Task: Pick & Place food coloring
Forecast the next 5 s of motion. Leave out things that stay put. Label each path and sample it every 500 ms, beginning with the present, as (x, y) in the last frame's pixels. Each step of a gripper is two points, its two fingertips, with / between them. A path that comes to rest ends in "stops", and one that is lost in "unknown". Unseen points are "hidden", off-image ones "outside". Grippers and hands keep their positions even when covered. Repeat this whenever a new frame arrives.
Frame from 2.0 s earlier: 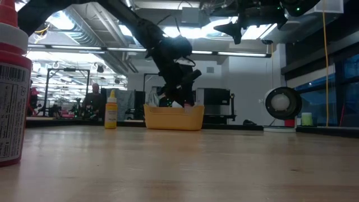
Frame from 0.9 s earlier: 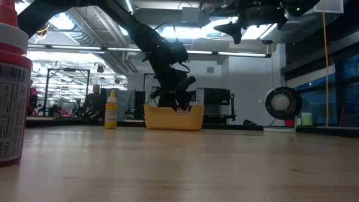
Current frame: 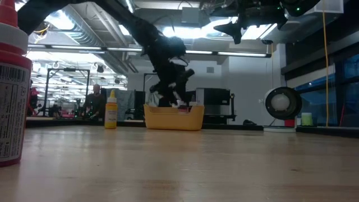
yellow food coloring bottle: (111, 111) (111, 111) (111, 111) (111, 111) (111, 111) (111, 111) (114, 106) (121, 73) (134, 33) (155, 29) (172, 31)
robot's left gripper: (177, 105)/(185, 103) (163, 64)/(169, 61) (121, 68)/(128, 67) (108, 79)/(117, 78) (105, 96)/(116, 96) (107, 112)/(117, 111) (109, 114)/(114, 114) (128, 73)/(133, 70) (128, 30)/(131, 25) (155, 17)/(158, 12) (173, 33)/(176, 28)
robot's right gripper: (214, 15)/(213, 27) (214, 15)/(213, 27) (214, 15)/(213, 27) (214, 17)/(213, 29) (214, 17)/(213, 30) (214, 17)/(213, 30) (214, 17)/(213, 30) (214, 17)/(213, 30) (214, 17)/(213, 30) (216, 26)/(216, 38) (216, 27)/(216, 38)

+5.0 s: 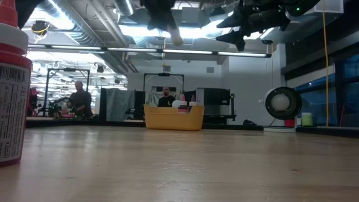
yellow food coloring bottle: (172, 31) (178, 61) (179, 88) (178, 103) (177, 109) stops
robot's left gripper: (173, 33)/(176, 28) (178, 64)/(181, 61) (180, 93)/(183, 91) (178, 105)/(181, 104) (177, 112)/(180, 112) (175, 110)/(179, 110) (179, 68)/(183, 63) (144, 14)/(143, 1) outside outside outside

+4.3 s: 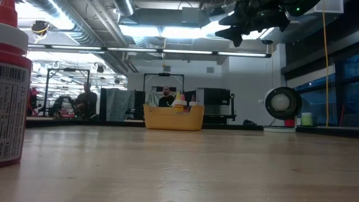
red food coloring bottle: (9, 87) (9, 87) (9, 87) (9, 87) (9, 87) (9, 87) (12, 89) (39, 59) (84, 9) (115, 3) (133, 14)
robot's left gripper: outside outside (76, 13)/outside (61, 39)/(69, 10) (27, 21)/outside (3, 79)/outside (10, 113)/outside (7, 108)/outside (93, 9)/outside outside (136, 16)/(137, 10)
robot's right gripper: (218, 23)/(215, 33) (218, 23)/(215, 33) (219, 25)/(216, 35) (219, 27)/(217, 38) (220, 27)/(217, 38) (220, 28)/(217, 39) (220, 28)/(217, 39) (220, 29)/(218, 40) (220, 29)/(218, 40) (220, 32)/(218, 42) (219, 34)/(218, 44)

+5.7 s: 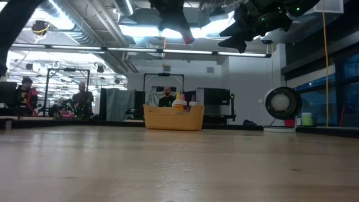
red food coloring bottle: (183, 30) (188, 57) (191, 82) (192, 101) (192, 109) stops
robot's left gripper: (187, 33)/(189, 29) (192, 57)/(195, 55) (193, 85)/(196, 84) (194, 101)/(196, 101) (195, 111)/(197, 111) (194, 112)/(197, 113) (196, 100)/(200, 100) (185, 31)/(189, 25) outside outside (92, 6)/(92, 6)

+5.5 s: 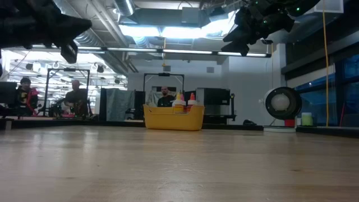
robot's left gripper: (92, 24)/(92, 24) (90, 46)/(90, 46) stops
robot's right gripper: (223, 40)/(221, 49) (223, 39)/(220, 48) outside/(237, 9) outside/(281, 11) outside outside outside outside outside outside (306, 50)/(304, 62)

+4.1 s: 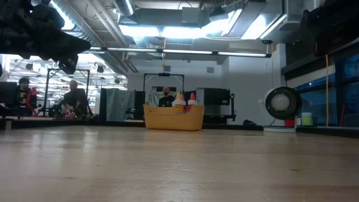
dark food coloring bottle: hidden hidden (291, 55) (237, 54) (200, 66) (190, 86) (187, 97) (189, 100) (191, 103) (190, 106) (190, 109)
robot's right gripper: outside outside (292, 51)/(290, 61) (235, 49)/(233, 54) (200, 66)/(198, 69) (191, 87)/(189, 88) (191, 99)/(190, 100) (195, 102)/(194, 102) (194, 102)/(193, 102) (193, 105)/(192, 105) (194, 109)/(193, 109)

